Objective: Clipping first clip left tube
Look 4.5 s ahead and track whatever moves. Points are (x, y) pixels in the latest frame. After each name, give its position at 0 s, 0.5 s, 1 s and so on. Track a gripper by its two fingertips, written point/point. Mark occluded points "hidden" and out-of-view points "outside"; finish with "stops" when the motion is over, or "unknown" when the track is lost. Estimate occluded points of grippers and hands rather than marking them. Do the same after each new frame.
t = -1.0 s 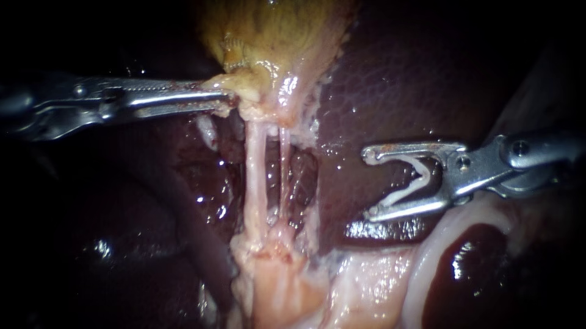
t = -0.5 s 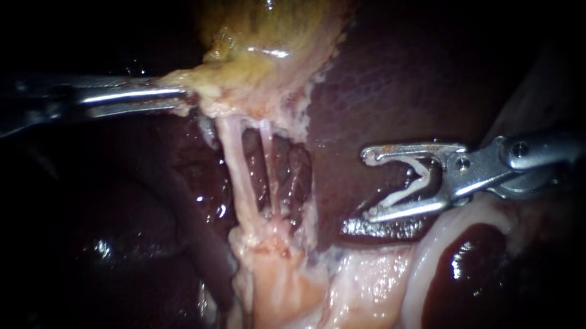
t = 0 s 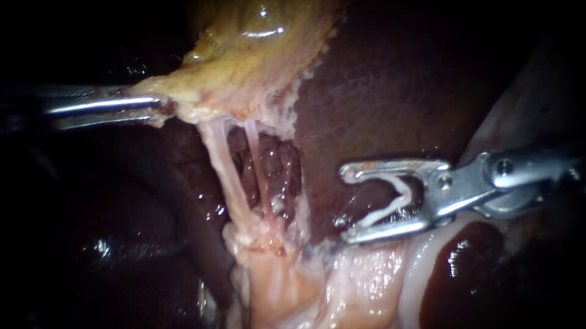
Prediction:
white surgical clip: (388, 196) (314, 232) (286, 232) (278, 211) (252, 222) (239, 253) (232, 263) (227, 263) (222, 262) (218, 258)
thick pale duct: (228, 179) (228, 179) (229, 180) (231, 182) (229, 183) (224, 190) (220, 196) stops
left gripper: (172, 101)/(171, 114) (176, 103)/(175, 116) (179, 105)/(177, 117) (180, 106)/(178, 119) (181, 107)/(179, 120) stops
right gripper: (342, 172)/(344, 238) (270, 207)/(267, 273) (246, 207)/(240, 269) (244, 189)/(237, 246) (218, 198)/(210, 255) (199, 233)/(195, 289) (193, 245)/(188, 294) (187, 251)/(183, 286) (182, 255)/(180, 275) (179, 254)/(178, 267)

